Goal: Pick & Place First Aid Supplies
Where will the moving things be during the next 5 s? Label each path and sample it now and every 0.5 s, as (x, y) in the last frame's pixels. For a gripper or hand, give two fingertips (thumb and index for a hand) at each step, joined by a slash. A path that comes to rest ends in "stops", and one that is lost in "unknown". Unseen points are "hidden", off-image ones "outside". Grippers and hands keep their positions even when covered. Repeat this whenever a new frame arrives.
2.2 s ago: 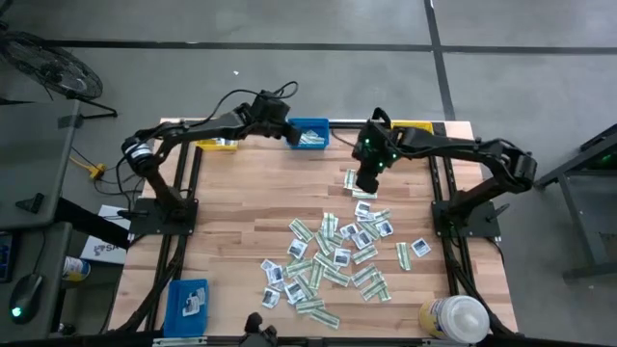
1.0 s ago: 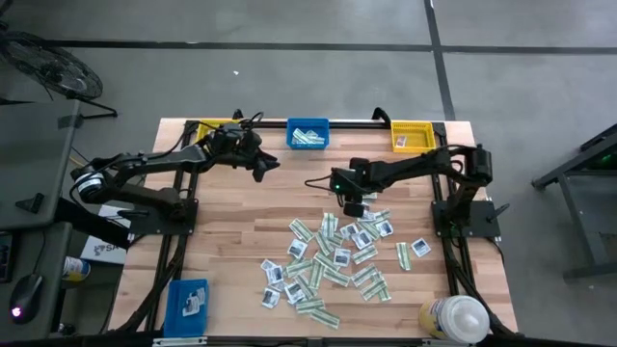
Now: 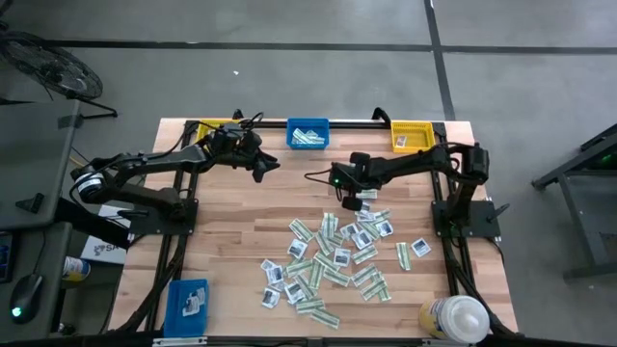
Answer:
human hand on the right: outside outside outside (355, 341)/(350, 328) (349, 331)/(343, 316) (350, 326)/(344, 309) (355, 338)/(357, 323) outside outside outside outside
robot's right gripper: (349, 182)/(350, 182) (345, 176)/(345, 176) (322, 149)/(322, 149) (320, 136)/(320, 136) (315, 135)/(315, 135) (317, 134)/(316, 132) (321, 129)/(324, 120) (345, 155)/(353, 150) (360, 187)/(368, 182) (348, 191)/(356, 187) (351, 195)/(360, 192)

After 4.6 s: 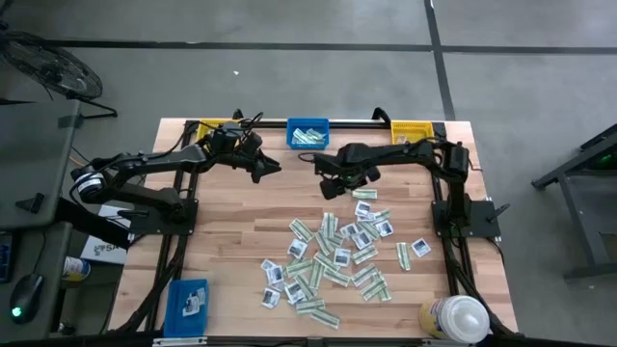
green-white bandage strip: (364, 194) (364, 194) (363, 194) (360, 191) (349, 180) hidden hidden hidden (309, 140) stops
robot's right gripper: (348, 189)/(356, 185) (354, 196)/(362, 193) (354, 199)/(362, 196) (356, 197)/(357, 197) (347, 185)/(347, 185) (329, 155)/(329, 155) (308, 136)/(308, 136) (307, 135)/(307, 135) (307, 134)/(312, 132) (329, 135)/(336, 131) (356, 173)/(363, 170)

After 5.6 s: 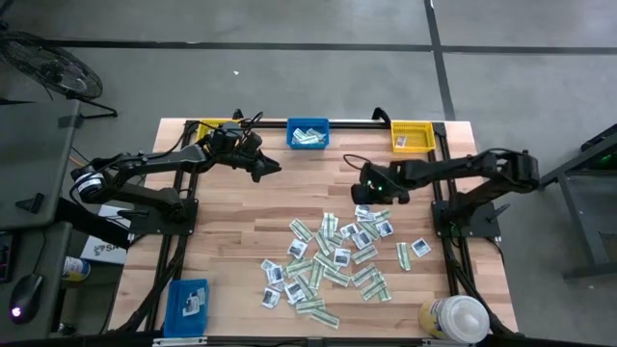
blue-white wipe packet: (362, 209) (362, 209) (362, 209) (361, 207) (361, 206) hidden (331, 158) (321, 136) (315, 133) (315, 133) (304, 131)
robot's left gripper: (280, 164)/(282, 168) (280, 165)/(282, 169) (280, 165)/(282, 169) (280, 165)/(282, 169) (280, 165)/(282, 169) (282, 161)/(284, 165) (287, 142)/(287, 146) (298, 133)/(300, 140) (312, 129)/(314, 136) (316, 132)/(316, 132) (315, 134)/(315, 134)
robot's right gripper: (364, 203)/(372, 204) (366, 207)/(373, 208) (364, 207)/(371, 207) (362, 206)/(366, 207) (365, 204)/(365, 204) (354, 179)/(354, 179) (333, 151)/(333, 151) (324, 129)/(324, 129) (319, 128)/(319, 128) (319, 131)/(319, 131) (323, 125)/(325, 122)

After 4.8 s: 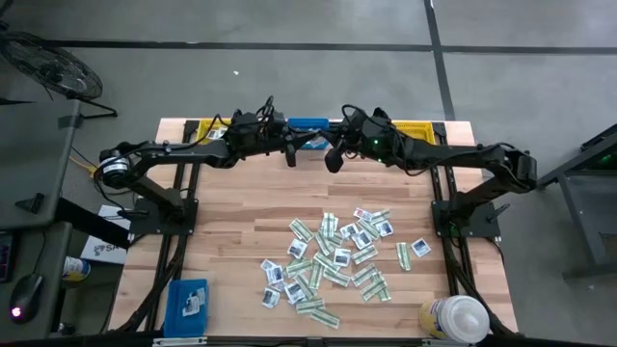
blue-white wipe packet: (314, 133) (289, 128) (258, 131) (228, 137) (227, 136) (227, 134) (227, 134) hidden (227, 134) stops
robot's left gripper: (315, 133)/(315, 133) (300, 125)/(300, 125) (252, 126)/(252, 126) (227, 127)/(227, 127) (227, 124)/(227, 124) (225, 125)/(230, 124) (242, 127)/(248, 127) (273, 148)/(278, 150) (290, 175)/(294, 179) (291, 185)/(295, 190) (291, 187)/(294, 192)
robot's right gripper: (320, 131)/(320, 130) (336, 122)/(342, 116) (341, 125)/(348, 119) (342, 124)/(349, 118) (342, 124)/(350, 118) (344, 128)/(352, 123) (358, 152)/(364, 146) (364, 194)/(369, 188) (366, 214)/(372, 209) (366, 213)/(374, 211) (366, 214)/(371, 207)

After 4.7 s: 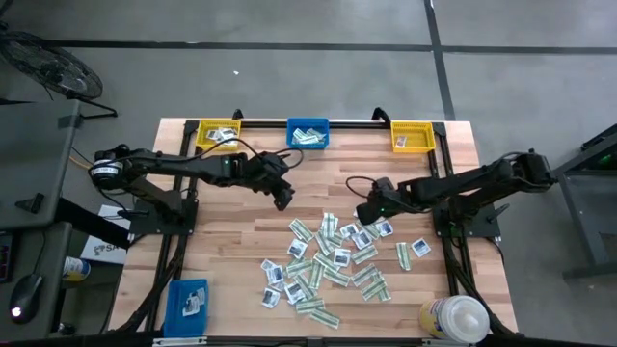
robot's right gripper: (366, 212)/(374, 209) (364, 218)/(368, 210) (361, 220)/(365, 212) (361, 215)/(362, 213) (358, 203)/(358, 203) (365, 168)/(365, 168) (395, 138)/(395, 138) (409, 135)/(409, 136) (405, 135)/(407, 138) (385, 128)/(391, 131) (369, 161)/(375, 161)

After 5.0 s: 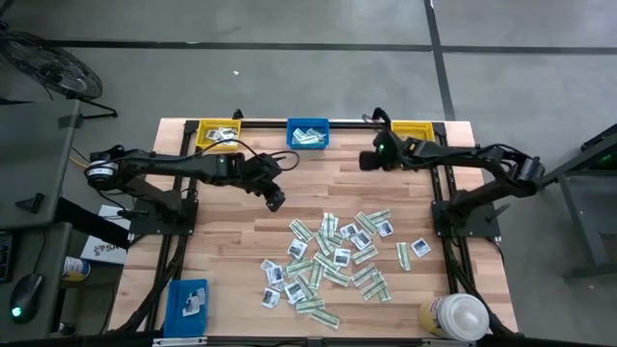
green-white bandage strip: (379, 217) (379, 217) (379, 217) (377, 217) (376, 217) (374, 218) (371, 217) (369, 217) (368, 216) (365, 208) (360, 195)
green-white bandage strip: (366, 223) (366, 223) (366, 223) (364, 222) (362, 221) (360, 221) (359, 221) (358, 221) (357, 220) (355, 214) (352, 214)
robot's right gripper: (370, 163)/(376, 163) (385, 192)/(392, 191) (389, 204)/(396, 202) (388, 215)/(394, 213) (383, 217)/(389, 216) (383, 219)/(389, 218) (375, 219)/(381, 218) (377, 217)/(381, 217) (379, 217)/(379, 217) (376, 206)/(376, 206) (370, 190)/(370, 190)

